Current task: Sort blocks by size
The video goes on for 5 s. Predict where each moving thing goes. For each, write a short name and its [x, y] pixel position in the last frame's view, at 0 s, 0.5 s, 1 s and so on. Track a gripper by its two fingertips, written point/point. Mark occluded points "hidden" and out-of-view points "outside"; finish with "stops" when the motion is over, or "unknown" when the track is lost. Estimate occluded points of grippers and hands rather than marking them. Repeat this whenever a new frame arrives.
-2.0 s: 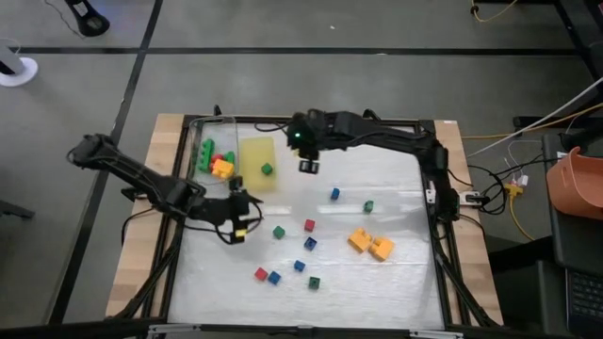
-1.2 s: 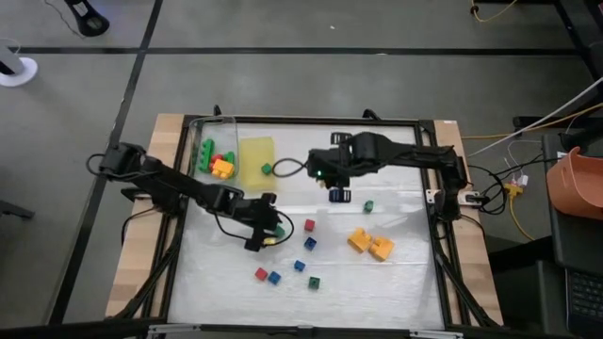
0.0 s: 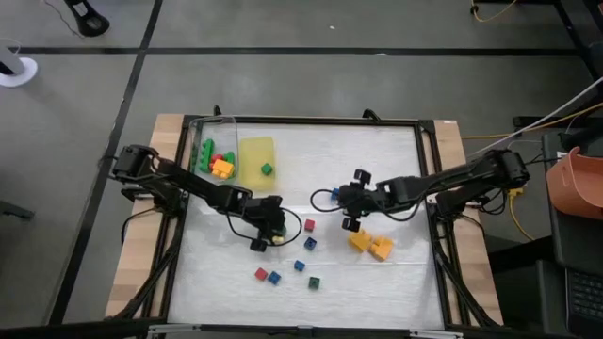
small green cube: [281, 230] [271, 175] hidden [267, 178] stops
robot's left gripper: [284, 229]/[282, 235] [272, 170]/[273, 178] [262, 152]/[267, 162] [257, 167]/[261, 177] [259, 172]/[262, 182] [259, 172]/[262, 182] [259, 172]/[262, 182] [259, 172]/[262, 182] [259, 174]/[263, 184] [252, 182]/[255, 192] [239, 196]/[240, 206]
robot's right gripper: [338, 204]/[340, 195] [333, 204]/[336, 195] [333, 200]/[336, 191] [334, 188]/[338, 179] [334, 195]/[338, 185] [334, 198]/[335, 187] [341, 198]/[335, 188] [339, 196]/[331, 188] [339, 196]/[334, 191] [308, 194]/[305, 189] [270, 183]/[269, 177]

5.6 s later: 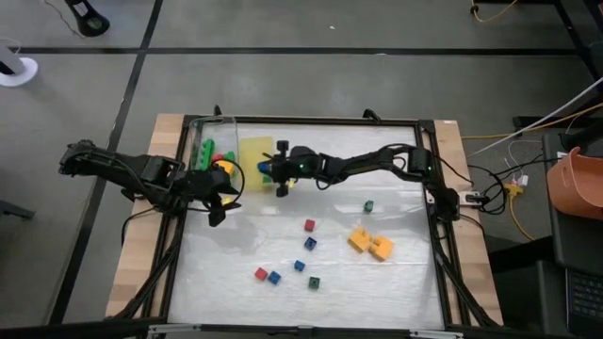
robot's left gripper: [239, 194]/[241, 204] [239, 193]/[241, 204] [247, 198]/[250, 208] [258, 223]/[258, 235] [266, 247]/[265, 259] [271, 268]/[269, 280] [273, 277]/[270, 290] [268, 271]/[264, 284] [267, 264]/[264, 277] [267, 268]/[261, 280] [267, 270]/[261, 280]
robot's right gripper: [260, 170]/[260, 164] [260, 170]/[260, 160] [267, 160]/[269, 150] [298, 159]/[299, 148] [332, 170]/[332, 159] [345, 193]/[344, 182] [357, 216]/[356, 205] [357, 232]/[357, 221] [340, 241]/[340, 229] stops

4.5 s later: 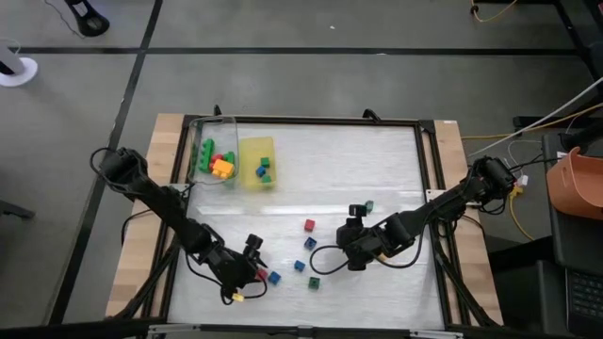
small red cube: [261, 274] [261, 274] [262, 275] [264, 276] [274, 264] [275, 236] hidden hidden hidden hidden [249, 163]
robot's left gripper: [267, 268]/[261, 280] [267, 270]/[261, 280] [266, 268]/[260, 279] [267, 273]/[264, 280] [277, 262]/[275, 269] [281, 236]/[280, 243] [265, 193]/[266, 200] [260, 167]/[262, 174] [254, 155]/[260, 164] [255, 157]/[263, 167] [267, 186]/[272, 197]
robot's right gripper: [339, 241]/[339, 230] [339, 242]/[339, 230] [339, 242]/[339, 230] [339, 242]/[339, 230] [339, 242]/[339, 230] [340, 241]/[339, 230] [340, 241]/[340, 230] [340, 241]/[340, 230] [340, 241]/[340, 230] [338, 243]/[337, 231] [333, 253]/[326, 243]

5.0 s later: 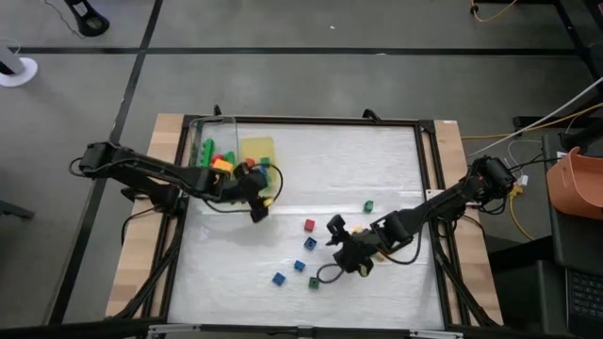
robot's left gripper: [267, 186]/[272, 197] [271, 209]/[274, 221] stops
robot's right gripper: [333, 253]/[326, 243] [314, 231]/[313, 220] [308, 225]/[310, 214] [307, 228]/[310, 218] stops

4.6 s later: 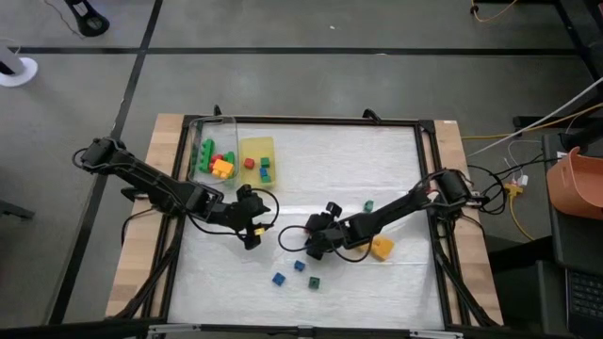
robot's left gripper: [270, 211]/[273, 224] [270, 212]/[273, 225] [260, 211]/[261, 225] [258, 214]/[259, 228] [262, 223]/[264, 237] [280, 254]/[280, 268] [284, 269]/[281, 283] stops
robot's right gripper: [307, 232]/[312, 222] [306, 229]/[309, 222] [277, 201]/[280, 193] [261, 170]/[264, 162] [259, 170]/[263, 159] [309, 167]/[311, 154] [332, 206]/[330, 192] [342, 250]/[340, 235] [345, 284]/[342, 269] [333, 293]/[331, 278] [326, 292]/[325, 278]

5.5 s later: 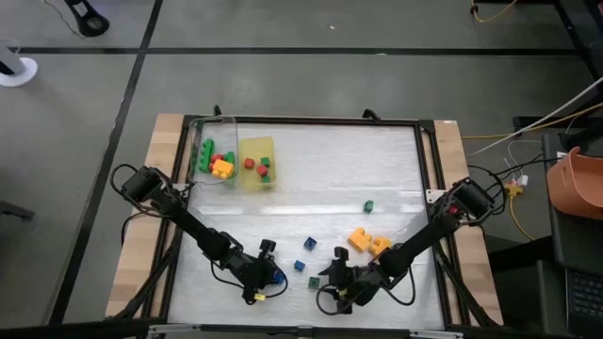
small blue cube: [277, 277] [281, 269] [277, 206] hidden hidden hidden hidden hidden hidden hidden hidden
robot's left gripper: [281, 273]/[278, 281] [284, 268]/[283, 276] [278, 202]/[280, 210] [261, 162]/[267, 168] [257, 154]/[266, 162] [259, 158]/[267, 166] [259, 158]/[267, 166] [259, 159]/[267, 166] [259, 159]/[267, 166] [260, 161]/[269, 169] [263, 171]/[270, 181]
robot's right gripper: [319, 290]/[319, 276] [319, 290]/[319, 276] [322, 297]/[321, 283] [322, 297]/[321, 283] [319, 291]/[319, 277] [317, 291]/[317, 277] [315, 288]/[316, 274] [313, 288]/[315, 274] [314, 285]/[315, 272] [312, 284]/[313, 272] [306, 279]/[307, 269]

